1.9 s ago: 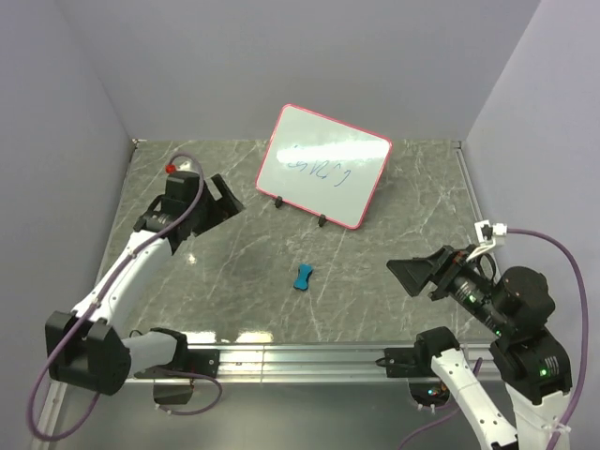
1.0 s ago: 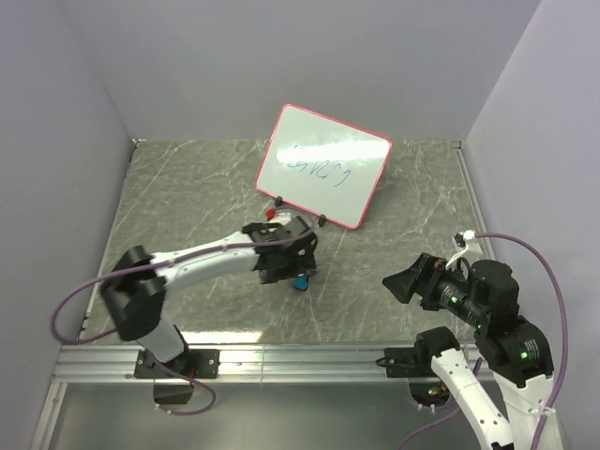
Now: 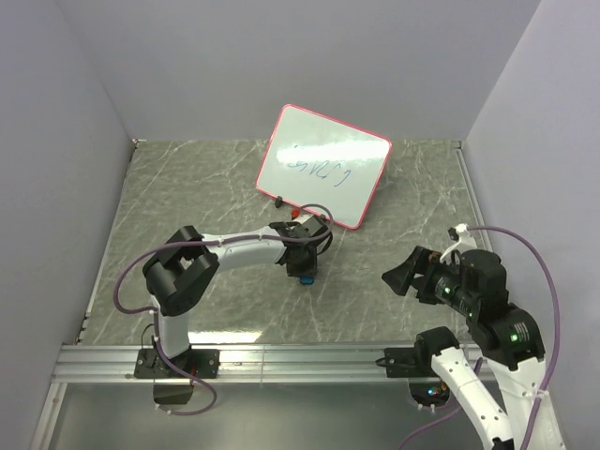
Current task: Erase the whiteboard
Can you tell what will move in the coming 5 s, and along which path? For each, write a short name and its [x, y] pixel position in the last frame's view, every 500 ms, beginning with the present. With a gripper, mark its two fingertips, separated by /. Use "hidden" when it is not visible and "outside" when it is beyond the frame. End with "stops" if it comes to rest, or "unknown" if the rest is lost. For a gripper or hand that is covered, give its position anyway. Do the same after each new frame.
red-framed whiteboard: [323, 166] [323, 166] [323, 166] [323, 166] [322, 164] [320, 166] [297, 174] [292, 182] [292, 183] [289, 178] [288, 176]
blue bone-shaped eraser: [307, 273] [289, 269] [275, 266] [261, 272] [253, 276] [249, 278] [252, 275] [272, 247] [292, 221] [281, 196] [297, 182]
robot's left gripper: [302, 275]/[311, 274] [293, 274]/[301, 273] [273, 260]/[281, 260] [257, 276]/[265, 276] [247, 281]/[255, 280] [245, 283]/[253, 281] [249, 279]/[257, 278] [266, 254]/[274, 253] [291, 223]/[298, 223] [278, 199]/[284, 198] [287, 192]/[294, 191]
robot's right gripper: [384, 272]/[409, 279] [378, 213]/[401, 226] [402, 167]/[411, 187] [389, 149]/[395, 166] [355, 159]/[361, 168] [354, 167]/[356, 169] [323, 199]/[324, 200] [317, 218]/[317, 218] [318, 221]/[318, 221] [315, 212]/[315, 212] [315, 210]/[315, 210]

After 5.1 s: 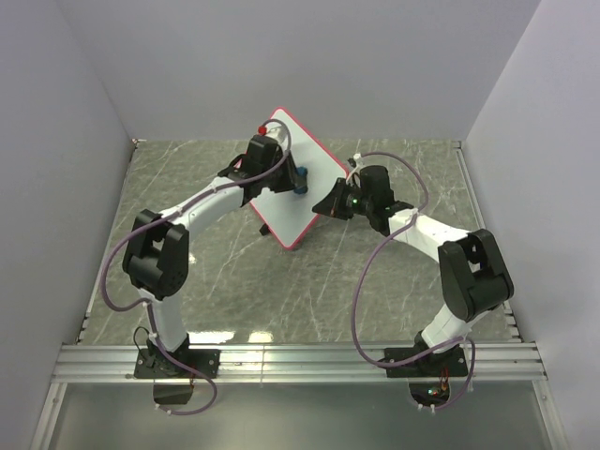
red-framed whiteboard: [288, 176] [288, 177] [288, 176] [286, 173] [284, 172] [284, 171] [283, 170] [281, 167] [279, 166] [281, 168] [285, 172]
blue bone-shaped eraser: [301, 180] [304, 177] [276, 181] [286, 192] [281, 188] [283, 191] [288, 196] [280, 186] [270, 169] [289, 157] [289, 162]
robot's left gripper: [299, 185]/[305, 184] [300, 181]/[305, 180] [275, 185]/[280, 183] [284, 197]/[290, 196] [279, 193]/[285, 191] [285, 202]/[291, 201] [287, 201]/[294, 200] [278, 194]/[283, 192] [269, 173]/[274, 171] [291, 161]/[296, 160] [287, 168]/[292, 166]
robot's right gripper: [314, 210]/[314, 210] [314, 210]/[314, 210] [313, 209]/[313, 209] [312, 206]/[312, 206] [312, 207]/[312, 207] [309, 203]/[309, 204] [311, 204]/[311, 204] [308, 198]/[308, 199] [307, 198]/[307, 199] [309, 201]/[309, 201] [313, 207]/[314, 207]

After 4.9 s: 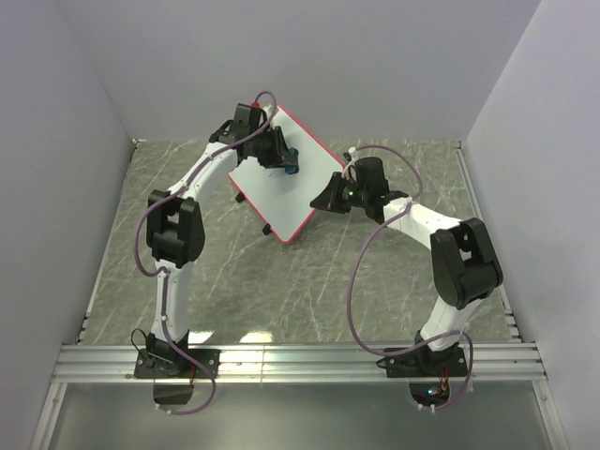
blue bone-shaped eraser: [292, 160] [270, 171] [279, 161] [289, 152] [275, 164] [256, 176] [268, 166] [260, 164] [253, 166] [266, 152] [255, 152]
robot's left gripper: [289, 166]/[295, 165] [269, 176]/[274, 174] [278, 167]/[284, 165] [293, 155]/[298, 153] [274, 171]/[279, 169] [252, 184]/[257, 181] [310, 162]/[315, 161] [257, 170]/[262, 167] [253, 172]/[257, 170] [271, 151]/[275, 150] [253, 158]/[257, 156]

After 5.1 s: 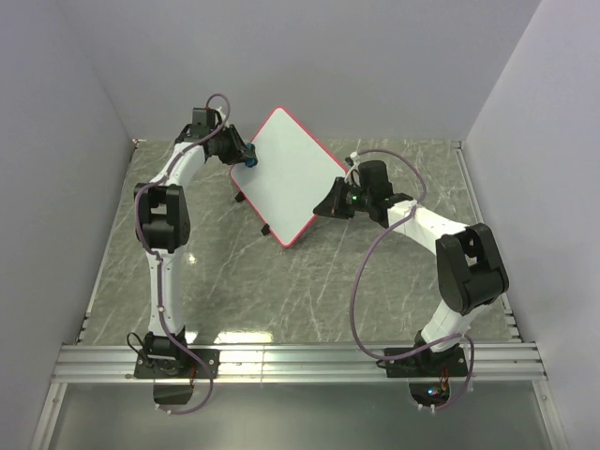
blue bone-shaped eraser: [249, 155] [257, 152] [268, 151] [291, 158] [276, 167] [242, 181] [244, 183] [242, 178] [230, 179] [213, 206] [204, 229]
robot's left gripper: [250, 160]/[254, 158] [270, 147]/[274, 144] [268, 156]/[273, 154] [305, 166]/[310, 165] [259, 169]/[264, 166] [243, 186]/[247, 183] [243, 186]/[247, 183] [241, 184]/[246, 182] [232, 173]/[238, 171] [210, 221]/[216, 218] [194, 232]/[222, 220]
robot's right gripper: [316, 213]/[316, 213] [316, 213]/[317, 213] [315, 208]/[315, 208] [315, 206]/[316, 207] [314, 207]/[314, 207] [311, 220]/[317, 221] [308, 224]/[324, 226] [315, 236]/[332, 238] [339, 230]/[358, 233] [366, 233]/[386, 237] [370, 237]/[391, 242]

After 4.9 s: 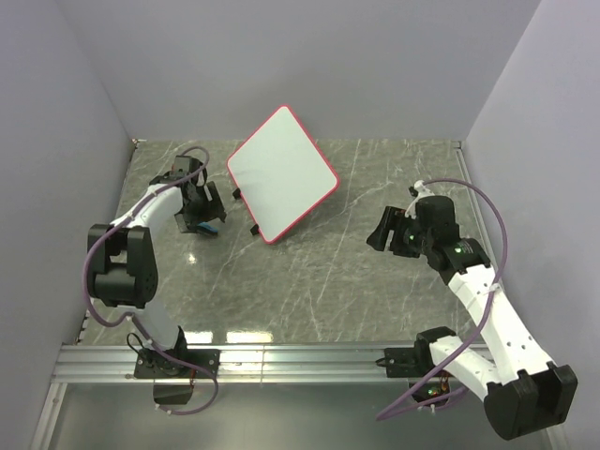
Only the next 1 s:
robot's left gripper: [197, 231]/[223, 220] [208, 221]/[239, 210] [184, 204]/[218, 189]
robot's right gripper: [369, 238]/[390, 243] [375, 221]/[396, 226] [400, 219]/[427, 226]

